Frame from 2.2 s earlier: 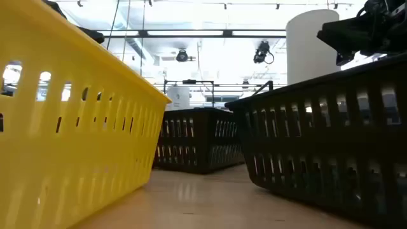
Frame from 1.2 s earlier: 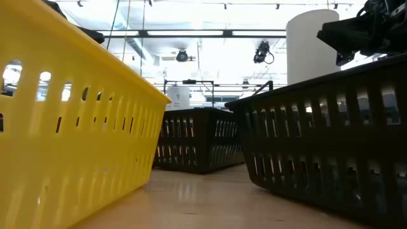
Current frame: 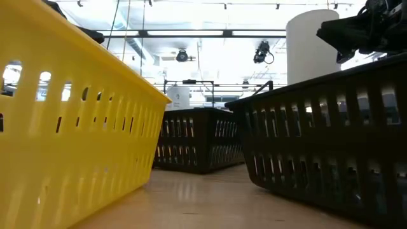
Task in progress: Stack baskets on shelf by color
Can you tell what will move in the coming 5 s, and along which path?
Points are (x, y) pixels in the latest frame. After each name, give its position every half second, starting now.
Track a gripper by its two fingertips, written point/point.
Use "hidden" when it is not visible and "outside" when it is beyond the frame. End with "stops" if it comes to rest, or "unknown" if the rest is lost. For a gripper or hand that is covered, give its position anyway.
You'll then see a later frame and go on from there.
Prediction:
robot's right gripper: (320, 25)/(316, 31) (322, 5)/(316, 16) outside/(321, 8) (352, 14)/(350, 33) outside outside outside outside outside outside outside

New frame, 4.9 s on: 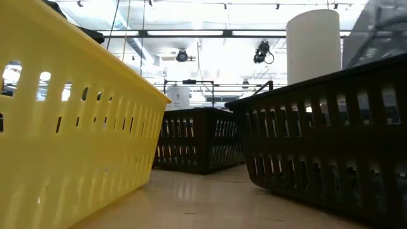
translucent gray plastic caddy: (391, 41) (371, 64) (370, 92) (378, 122) stops
translucent gray plastic caddy: hidden hidden hidden hidden hidden hidden hidden hidden hidden (328, 102) (330, 67)
robot's right gripper: outside outside (384, 75)/(384, 75) (402, 100)/(400, 100) outside (389, 86)/(376, 92) (370, 87)/(348, 92) (380, 104)/(353, 107) (383, 142)/(364, 140) (368, 102)/(368, 102) (339, 38)/(339, 38)

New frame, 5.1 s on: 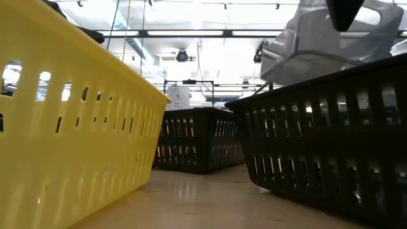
black slotted basket: (198, 140) (198, 140) (198, 140) (198, 140) (198, 140) (198, 140) (198, 140) (198, 140) (203, 120) (209, 88) (216, 55)
translucent gray plastic caddy: (331, 59) (369, 73) (380, 104) (378, 114) stops
robot's right gripper: (343, 33)/(343, 33) (390, 52)/(389, 52) outside outside (384, 46)/(373, 56) (283, 52)/(275, 60) (239, 94)/(240, 94) (230, 124)/(234, 125) (230, 140)/(234, 141) (233, 142)/(233, 142) (234, 88)/(234, 88)

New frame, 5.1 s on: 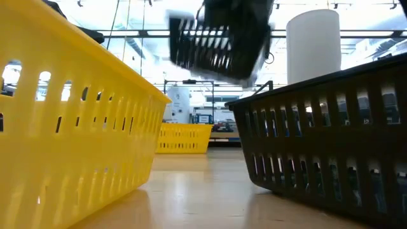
black slotted basket: (332, 139) (332, 139) (332, 139) (339, 140) (347, 141) (351, 141) (347, 141) (333, 141) (323, 140) stops
black slotted basket: (218, 48) (304, 3) (334, 27) (340, 56) (346, 84) (350, 113) (346, 133) (333, 135) (323, 135) stops
robot's right gripper: (236, 71)/(236, 71) (266, 29)/(266, 29) (299, 53)/(299, 53) (308, 69)/(308, 69) (341, 77)/(320, 81) (301, 70)/(267, 80) (309, 137)/(280, 132) (288, 138)/(272, 131) (268, 76)/(261, 76) outside/(251, 8) outside

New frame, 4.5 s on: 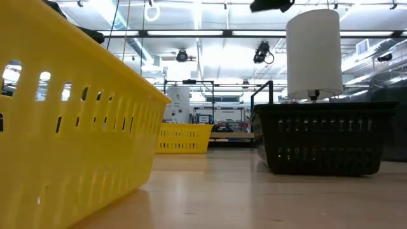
black slotted basket: hidden hidden hidden hidden hidden hidden hidden hidden hidden (68, 85) (173, 74)
robot's left gripper: (106, 35)/(105, 32) (105, 29)/(104, 26) outside (10, 32)/(8, 29) (34, 66)/(28, 59) outside outside outside outside outside outside
robot's right gripper: outside/(251, 8) outside outside outside outside outside outside outside outside outside outside

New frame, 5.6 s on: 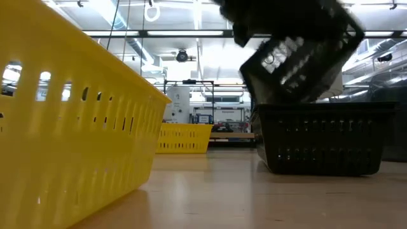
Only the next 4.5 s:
black slotted basket: (323, 140) (279, 140) (252, 140) (252, 139) (252, 135) (242, 103) (235, 102) (240, 114) (243, 117) (244, 120)
black slotted basket: (323, 135) (279, 135) (252, 135) (252, 134) (252, 132) (242, 99) (235, 100) (240, 113) (243, 115) (244, 119)
black slotted basket: (300, 61) (271, 91) (253, 117) (252, 130) (252, 128) (242, 97) (235, 98) (239, 111) (243, 114) (244, 118)
robot's left gripper: (332, 23)/(332, 23) (270, 88)/(270, 87) (275, 59)/(282, 46) (270, 95)/(277, 96) (253, 120)/(254, 120) (252, 65)/(252, 64) (233, 89)/(233, 89) (242, 105)/(242, 105) (249, 107)/(250, 107) (251, 104)/(254, 106)

